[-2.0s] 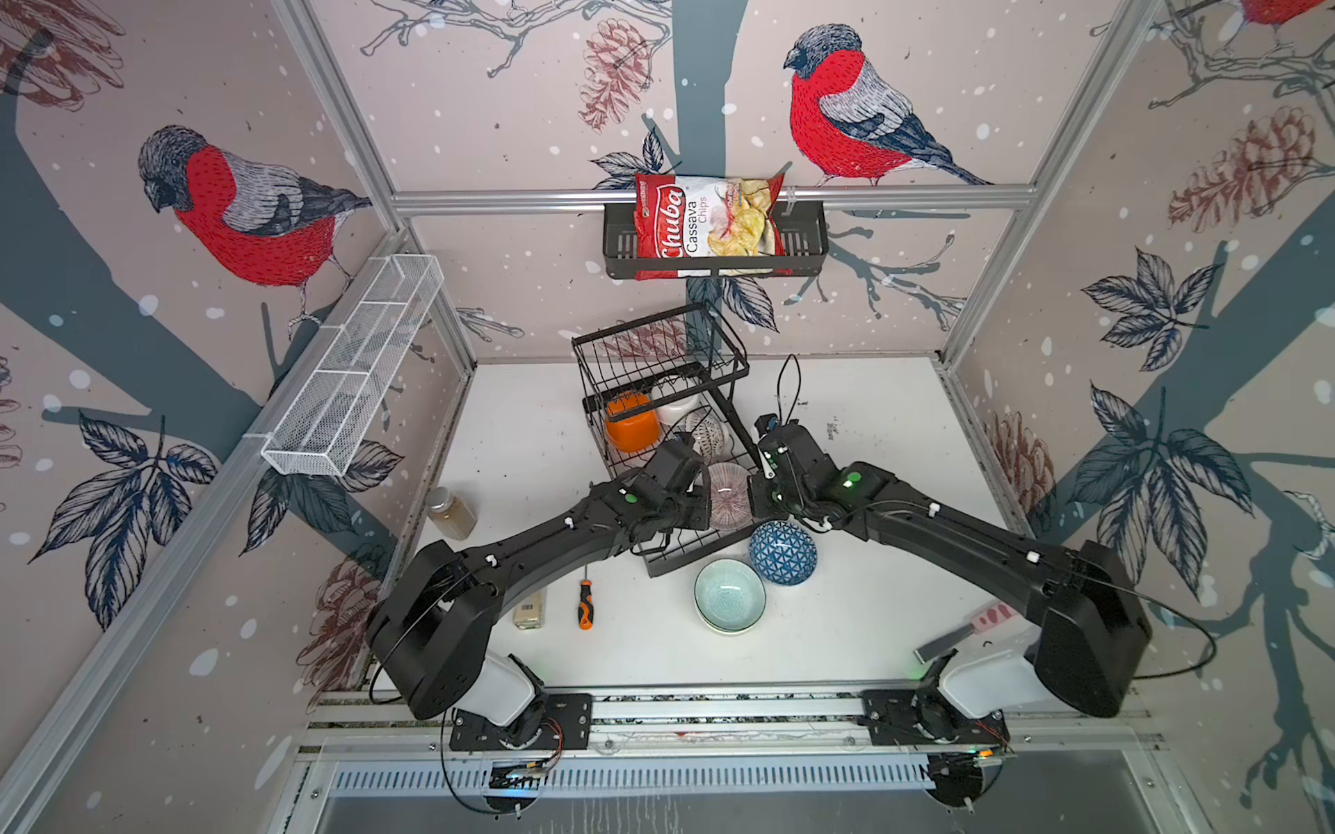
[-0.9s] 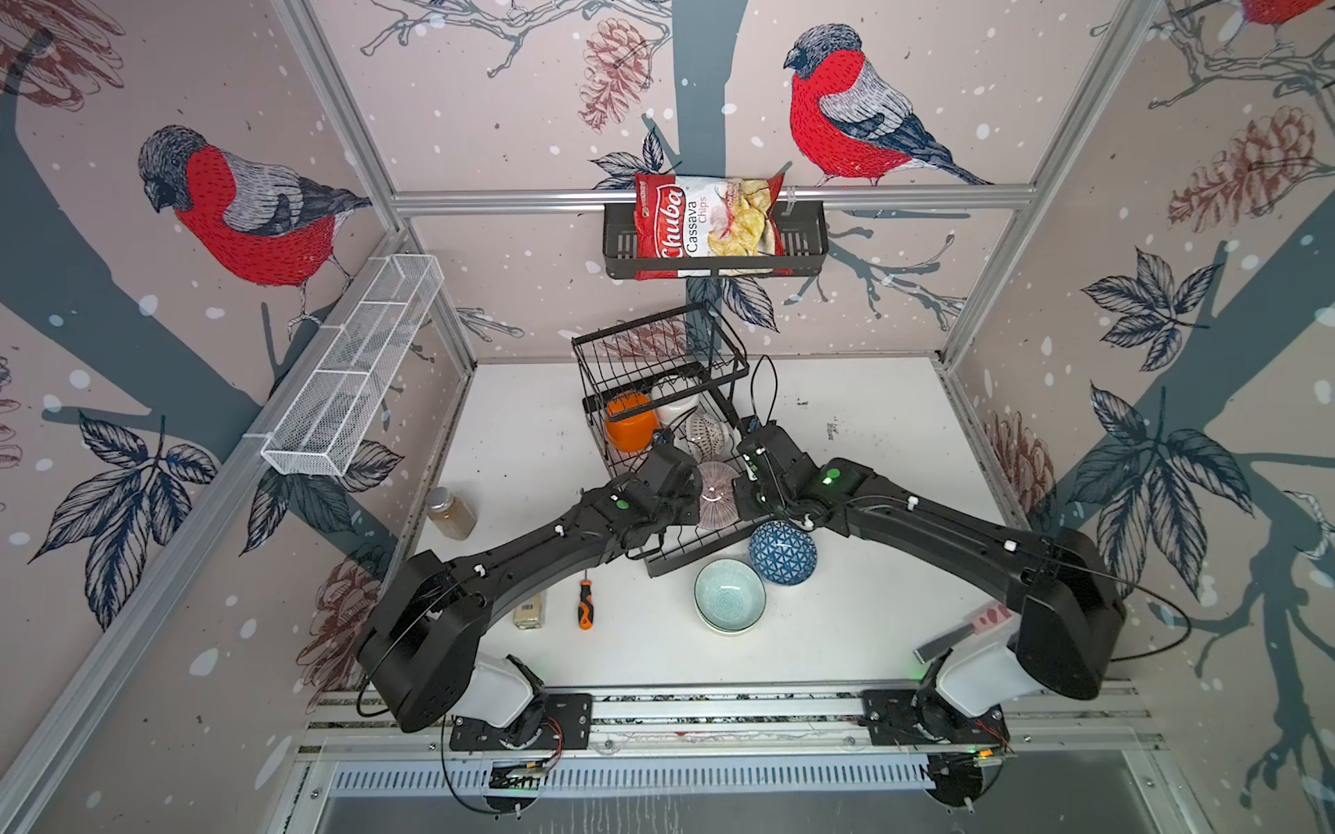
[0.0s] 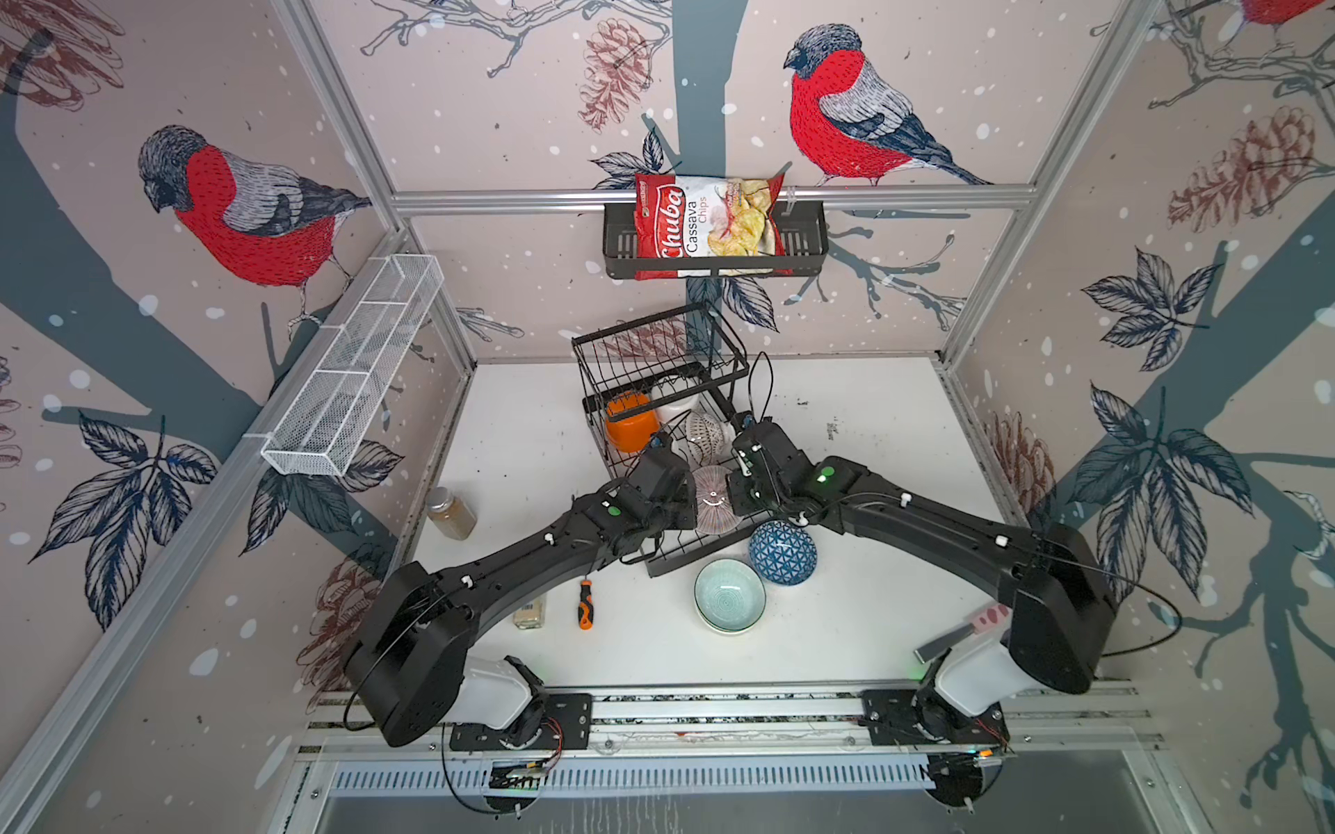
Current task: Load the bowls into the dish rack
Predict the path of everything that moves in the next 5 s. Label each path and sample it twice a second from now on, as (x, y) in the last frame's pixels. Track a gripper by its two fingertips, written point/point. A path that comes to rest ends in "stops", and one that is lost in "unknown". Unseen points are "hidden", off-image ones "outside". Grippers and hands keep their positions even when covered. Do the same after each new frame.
pink ribbed bowl: (709, 496) (709, 494) (695, 467) hidden hidden (680, 450) stops
robot's left gripper: (687, 500)/(691, 500) (684, 498)/(692, 498) (658, 499)/(689, 497) (618, 511)/(655, 506) (605, 524)/(642, 517) stops
robot's right gripper: (732, 482)/(739, 480) (733, 482)/(737, 480) (725, 454)/(729, 453) (719, 449)/(723, 447) (707, 441)/(710, 439) (700, 440)/(703, 438) (694, 434)/(696, 432) stops

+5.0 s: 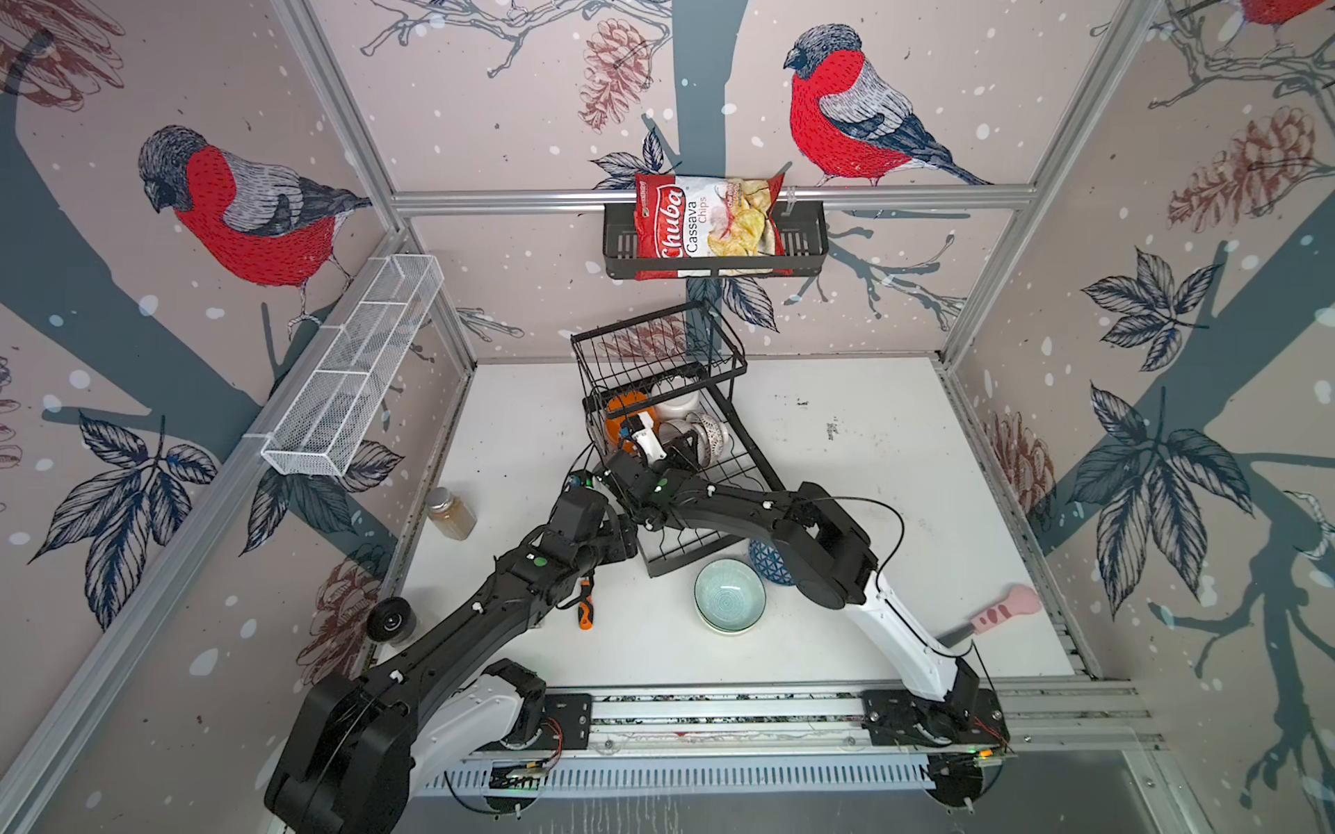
robot's right gripper: (690, 435)/(692, 434) (686, 438)/(689, 437) (700, 438)/(702, 437) (692, 437)/(694, 436) (686, 441)/(691, 439) (681, 445)/(694, 440) (680, 445)/(701, 435) (675, 448)/(701, 438) (683, 450)/(715, 440) (687, 448)/(721, 439) (722, 441)/(751, 438)

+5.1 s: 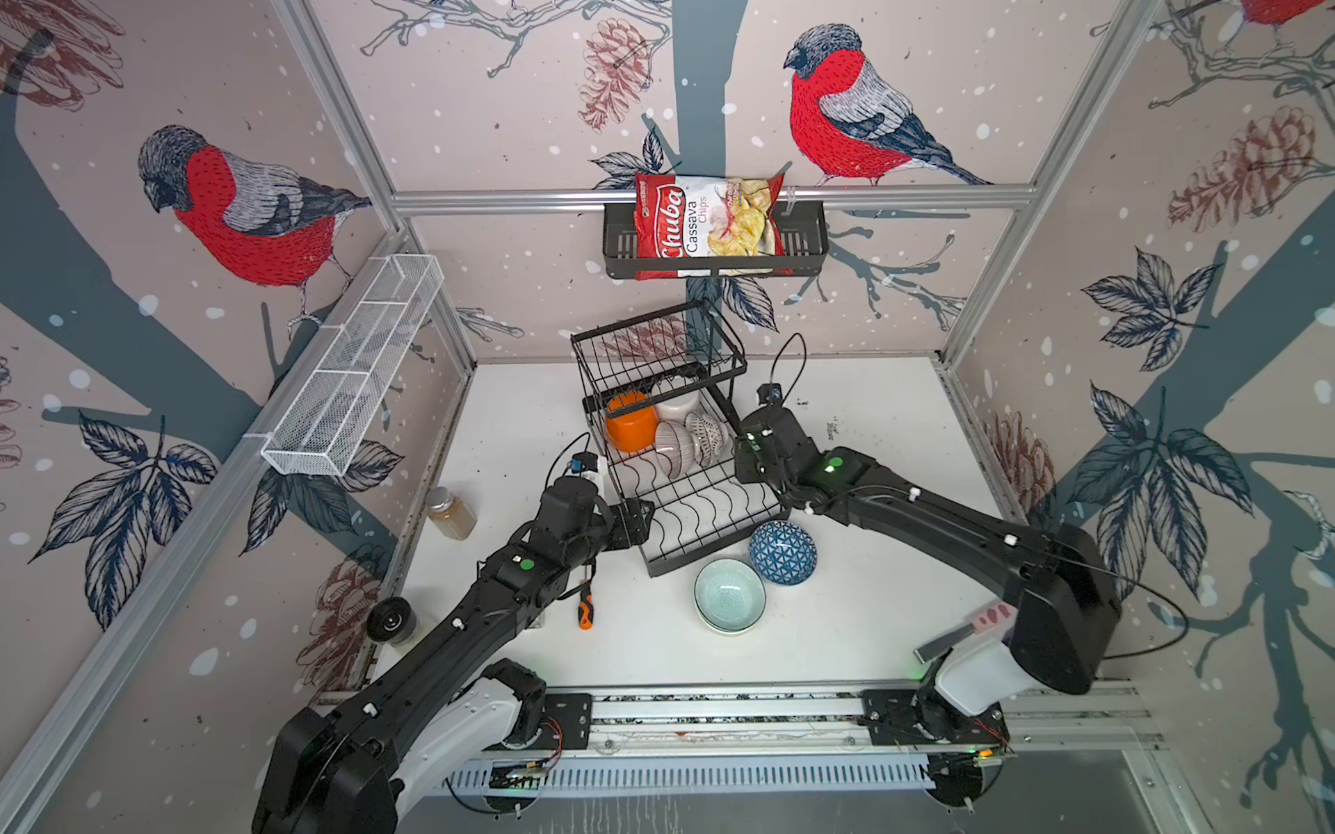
blue patterned bowl: (782, 553) (782, 553) (782, 553) (782, 553) (783, 553) (784, 553) (788, 554) (799, 557) (801, 555) (801, 536) (743, 513)
robot's left gripper: (616, 512)/(653, 506) (645, 503)/(686, 502) (682, 499)/(724, 504) (732, 506)/(767, 517) (746, 529)/(772, 539) (749, 539)/(772, 549) (754, 544)/(769, 551) (769, 541)/(772, 542) (773, 537)/(776, 538) (769, 518)/(773, 519) (710, 500)/(714, 501)
robot's right gripper: (736, 447)/(766, 445) (783, 480)/(814, 481) (810, 500)/(841, 504) (839, 507)/(868, 515) (838, 509)/(866, 517) (834, 512)/(861, 519) (833, 511)/(860, 518) (834, 511)/(860, 518) (839, 497)/(866, 504) (841, 487)/(868, 494) (804, 461)/(829, 464)

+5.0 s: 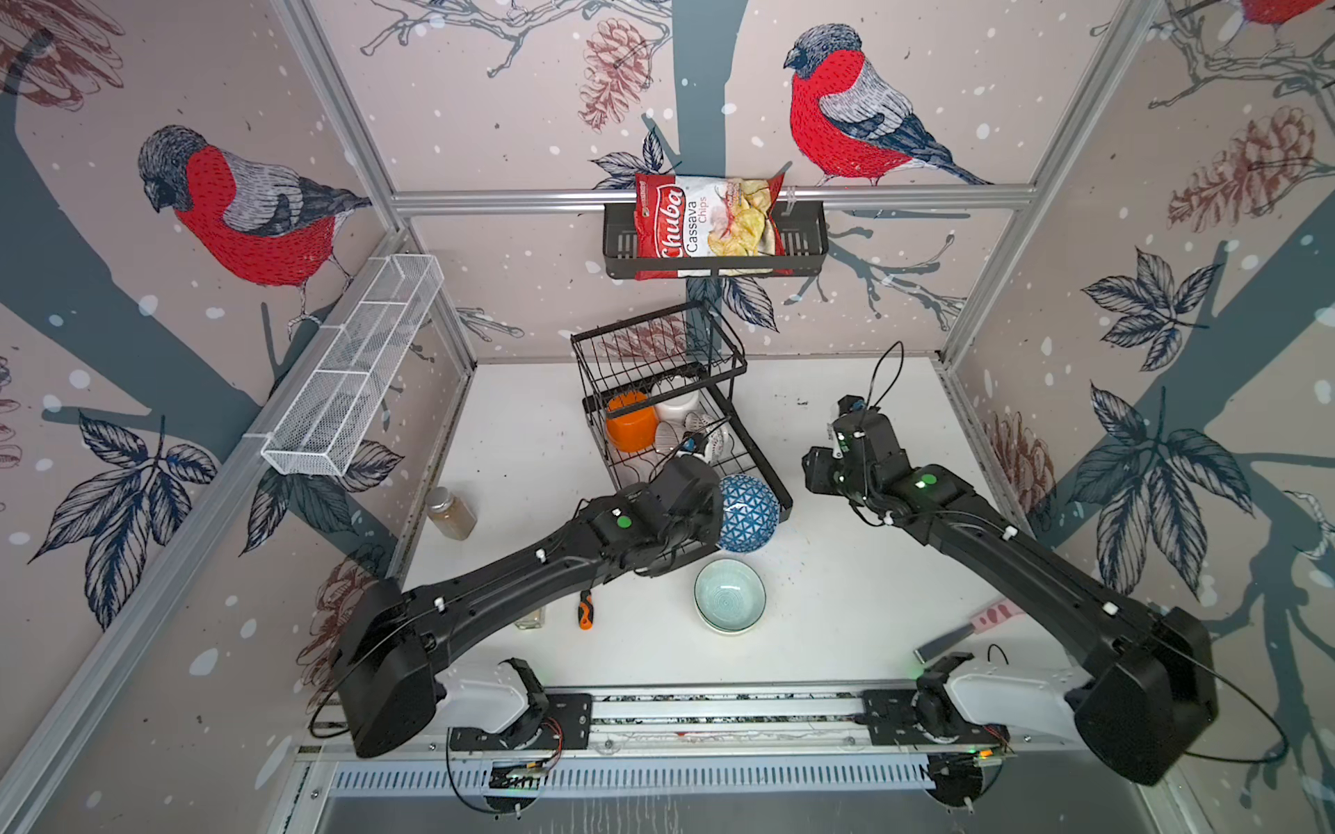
blue patterned bowl: (743, 513) (695, 500) (686, 500) (680, 498) (674, 496) (672, 492) hidden hidden (645, 463) stops
robot's left gripper: (710, 500)/(714, 501) (661, 496)/(664, 496) (654, 495)/(658, 495) (649, 493)/(653, 493) (644, 493)/(647, 493) (637, 495)/(659, 493) (596, 500)/(632, 492) (566, 515)/(600, 500) (562, 518)/(593, 503) stops
robot's right gripper: (804, 461)/(829, 464) (762, 458)/(785, 456) (713, 474)/(733, 468) (697, 485)/(713, 480) (700, 484)/(703, 483) (706, 479)/(710, 479) (703, 461)/(706, 460) (688, 456)/(691, 455) (674, 450)/(677, 449) (664, 449)/(667, 448) (663, 449)/(665, 448)

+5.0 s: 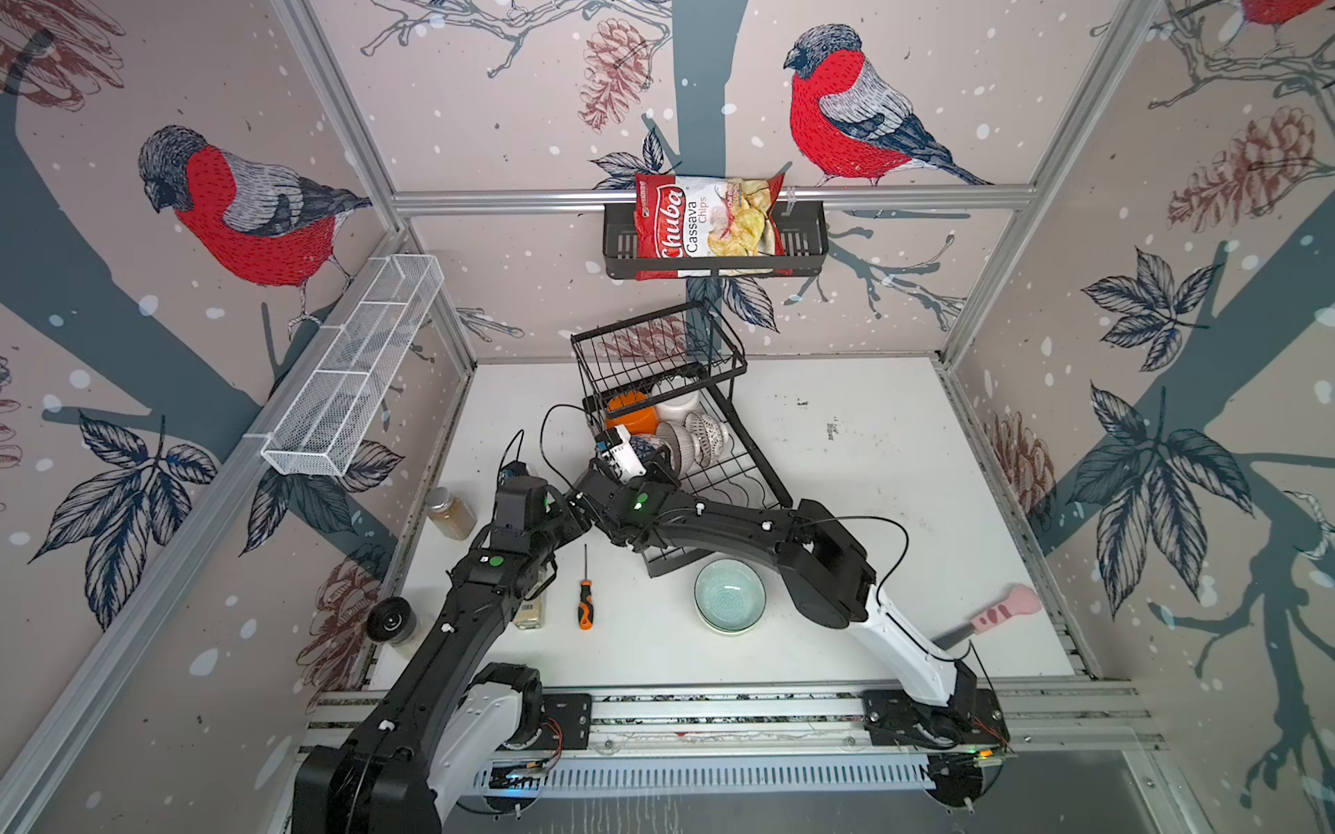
robot's right gripper: (663, 449)/(665, 448) (663, 446)/(665, 445) (659, 445)/(661, 444) (658, 447)/(660, 446) (652, 450)/(654, 449) (662, 446)/(664, 445) (657, 447)/(659, 446) (647, 456)/(655, 452) stops

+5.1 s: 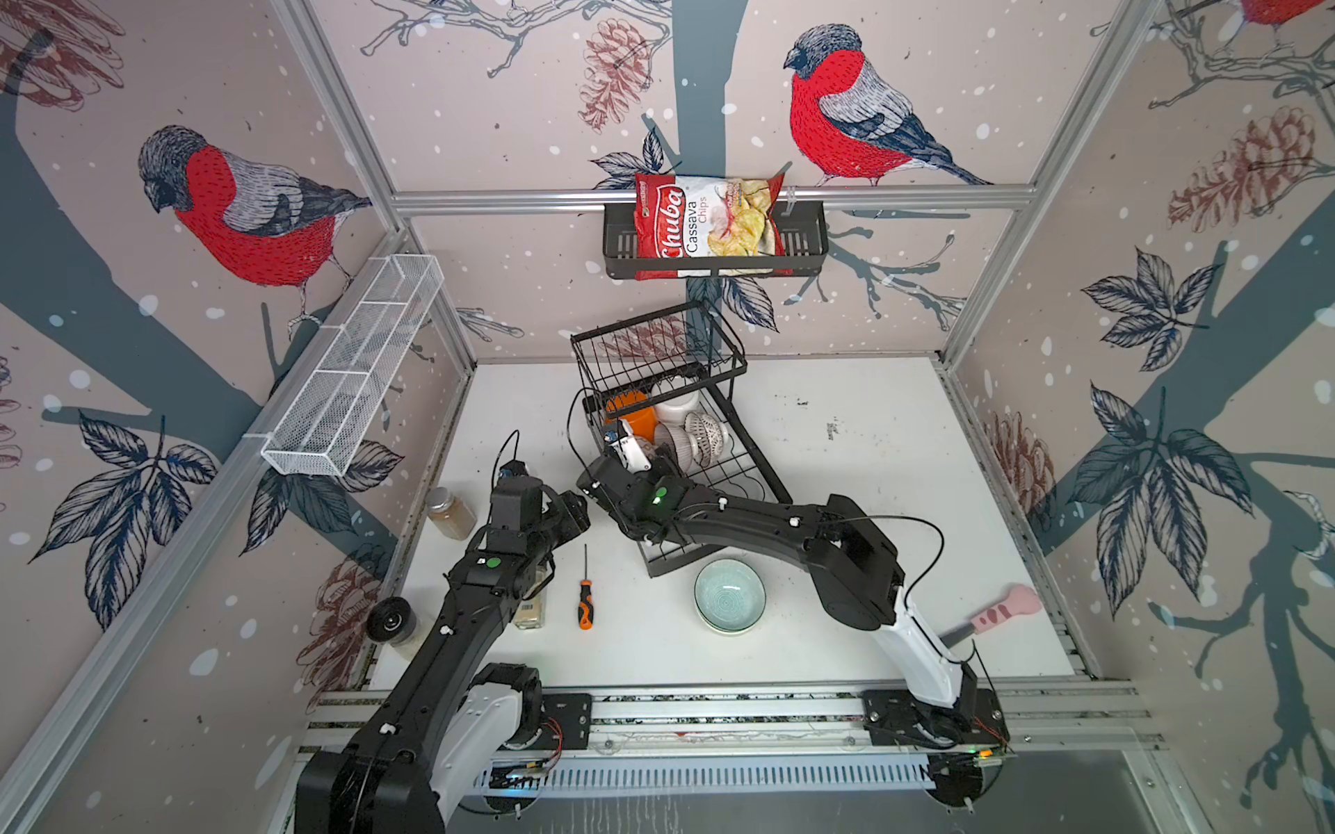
robot's left gripper: (555, 516)/(584, 501) (562, 514)/(591, 500) (581, 500)/(614, 487) (626, 511)/(660, 507) (669, 537)/(703, 540) (686, 560)/(718, 566) (693, 570)/(715, 575) (696, 574)/(710, 578) (703, 575)/(708, 576) stops
robot's right gripper: (636, 461)/(665, 447) (627, 461)/(661, 444) (665, 450)/(702, 438) (728, 468)/(766, 461) (769, 484)/(807, 481) (782, 486)/(819, 485) (779, 491)/(814, 490) stops

